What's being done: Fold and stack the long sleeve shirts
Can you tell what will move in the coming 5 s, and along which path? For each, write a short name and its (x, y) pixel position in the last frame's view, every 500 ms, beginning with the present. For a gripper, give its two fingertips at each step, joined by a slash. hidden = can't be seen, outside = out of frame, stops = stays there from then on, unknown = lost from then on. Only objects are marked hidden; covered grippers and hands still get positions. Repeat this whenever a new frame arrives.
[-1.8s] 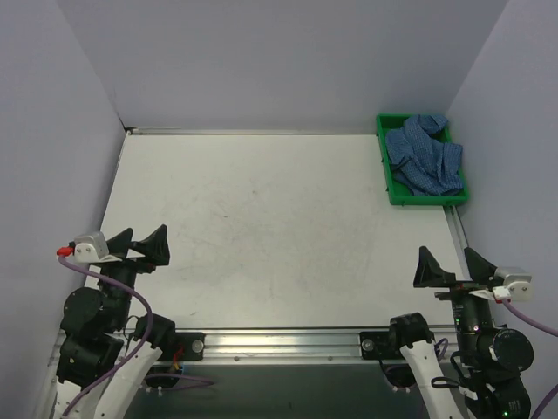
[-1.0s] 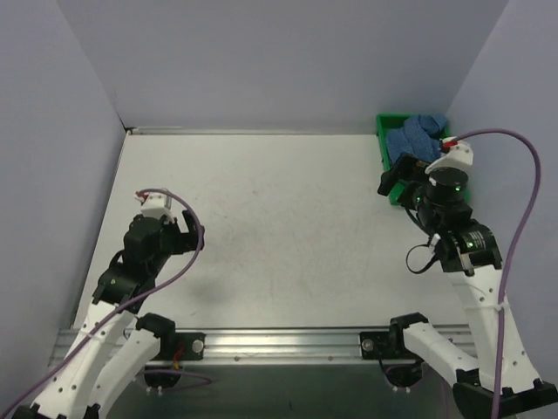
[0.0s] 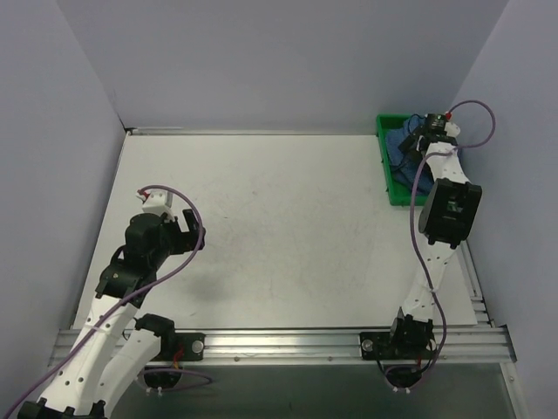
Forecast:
blue checked long sleeve shirt: (424, 157) (414, 142) (356, 141) (272, 181) (272, 222) (272, 222) (266, 224) stops
robot's left gripper: (175, 231)/(205, 228) (175, 231)/(205, 228) (172, 230)/(202, 227) (170, 229)/(200, 227) (170, 230)/(200, 227) (174, 232)/(204, 229) (174, 232)/(204, 229) (174, 232)/(203, 229) (182, 236)/(209, 226) (191, 214)/(211, 200) (205, 208)/(217, 199)
robot's right gripper: (405, 153)/(422, 168) (414, 146)/(415, 147) (359, 57)/(361, 57) (256, 154)/(260, 150) (291, 216)/(316, 207) (341, 202)/(360, 206) (327, 197)/(330, 198) (282, 206)/(285, 206) (321, 183)/(344, 185) (299, 257)/(322, 252) (281, 282)/(302, 273)

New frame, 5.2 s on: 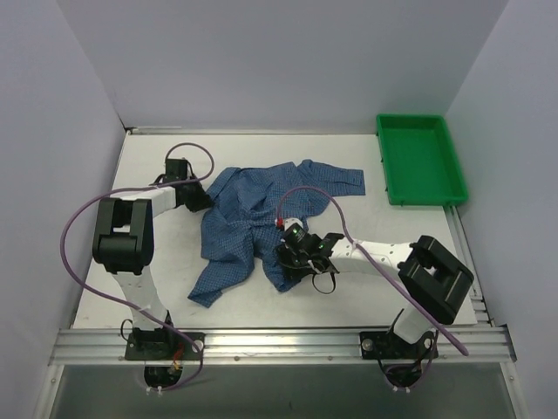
blue checked long sleeve shirt: (263, 221) (257, 217) (237, 218) (235, 222) (247, 203) (237, 226) (246, 239) (246, 239) (245, 237) (240, 234) (239, 234)
robot's left gripper: (213, 203)/(213, 203) (187, 204)/(187, 204) (156, 197)/(156, 197) (151, 202)/(151, 202) (150, 156)/(150, 156) (138, 217)/(140, 212) (146, 203)/(165, 185) (158, 226)/(179, 210) (161, 238)/(180, 222) (162, 237)/(183, 221) (213, 176)/(239, 174)
robot's right gripper: (286, 276)/(295, 272) (331, 248)/(331, 248) (323, 251)/(323, 251) (327, 260)/(328, 259) (344, 190)/(344, 190) (304, 293)/(308, 287) (318, 249)/(338, 246) (322, 242)/(340, 246) (325, 225)/(325, 225) (330, 245)/(347, 245) (339, 240)/(360, 243)

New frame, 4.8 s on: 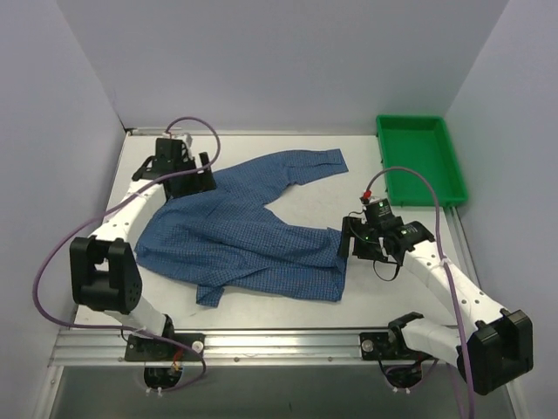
blue checked long sleeve shirt: (239, 234) (239, 234) (239, 234) (239, 228) (242, 224) (242, 225) (240, 225) (239, 239) (239, 251) stops
robot's left gripper: (190, 192)/(215, 185) (223, 185)/(248, 185) (234, 184)/(239, 184) (225, 172)/(225, 172) (198, 133)/(200, 132) (195, 179)/(196, 178) (191, 186)/(192, 186) (190, 200)/(191, 200) (189, 207)/(190, 207) stops
robot's right gripper: (340, 253)/(361, 255) (338, 239)/(359, 241) (335, 239)/(356, 241) (330, 244)/(349, 246) (328, 248)/(347, 250) (321, 222)/(334, 222) (304, 193)/(316, 191) (304, 238)/(317, 236) (306, 230)/(319, 227) (307, 222)/(313, 221) (320, 219)/(320, 219)

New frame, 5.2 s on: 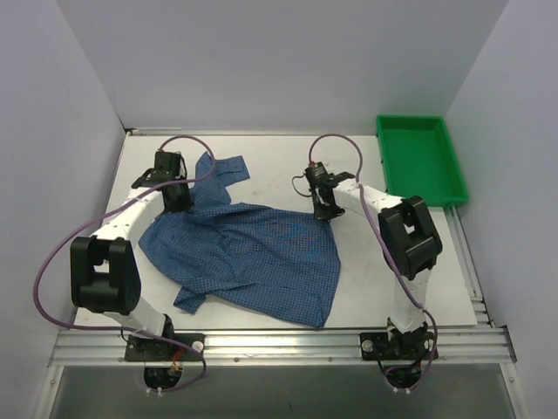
blue checked long sleeve shirt: (240, 251) (251, 235) (246, 242) (245, 244) (244, 248) (244, 251) (244, 251) (244, 251) (249, 245) (254, 239) (261, 232)
robot's left gripper: (187, 207)/(187, 207) (164, 187)/(165, 187) (178, 182)/(178, 182) (178, 211)/(179, 211) (181, 229)/(182, 228) (180, 229)/(180, 228) (180, 229)/(180, 228) (180, 228)/(181, 228) (180, 225)/(180, 225) (184, 158)/(185, 158) (195, 145)/(220, 136)
robot's right gripper: (326, 217)/(326, 217) (351, 195)/(351, 195) (329, 206)/(343, 209) (303, 201)/(318, 198) (305, 260)/(318, 255) (322, 233)/(336, 230) (320, 221)/(331, 221) (311, 221)/(316, 221) (320, 207)/(320, 207) (340, 180)/(340, 180) (357, 156)/(376, 158)

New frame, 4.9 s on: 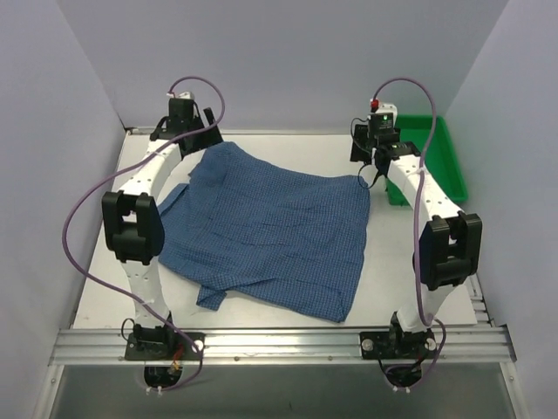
blue checked long sleeve shirt: (261, 232) (261, 232) (261, 232) (264, 203) (264, 202) (264, 202) (264, 202) (264, 203) (263, 206) (260, 209) (257, 213)
robot's left gripper: (197, 146)/(221, 136) (181, 197)/(208, 188) (182, 246)/(206, 233) (194, 226)/(215, 211) (152, 216)/(179, 203) (142, 235)/(170, 221) stops
robot's right gripper: (358, 154)/(377, 156) (323, 222)/(341, 222) (326, 253)/(341, 256) (327, 204)/(342, 209) (253, 255)/(266, 242) (225, 287)/(233, 271) (226, 274)/(226, 274) (229, 232)/(229, 231) (235, 270)/(235, 270) (201, 299)/(201, 299) (209, 278)/(209, 277)

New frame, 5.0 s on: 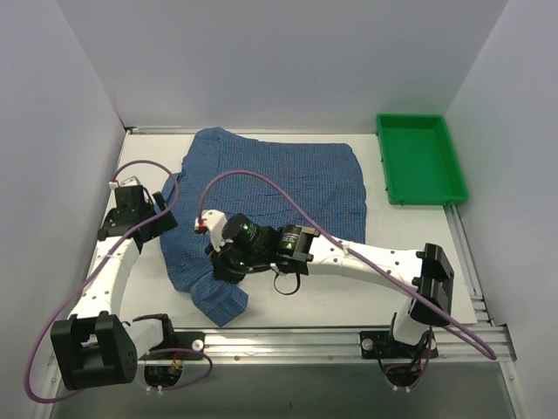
blue checked long sleeve shirt: (257, 213) (258, 212) (258, 212) (256, 212) (255, 212) (255, 212) (255, 212) (255, 211) (247, 169) (248, 154) (248, 181)
robot's left gripper: (144, 237)/(171, 223) (158, 232)/(184, 219) (183, 217)/(206, 204) (176, 234)/(193, 214) (167, 235)/(189, 217) (165, 266)/(187, 246) (163, 273)/(183, 253) (178, 254)/(178, 254) (121, 118)/(121, 118) (80, 82)/(80, 82) (130, 56)/(130, 56)
robot's right gripper: (216, 274)/(216, 274) (282, 236)/(297, 231) (338, 224)/(352, 227) (338, 207)/(351, 212) (325, 218)/(341, 220) (343, 243)/(366, 249) (344, 245)/(365, 254) (351, 243)/(351, 243) (389, 127)/(389, 127) (421, 117)/(422, 117) (382, 83)/(382, 83)

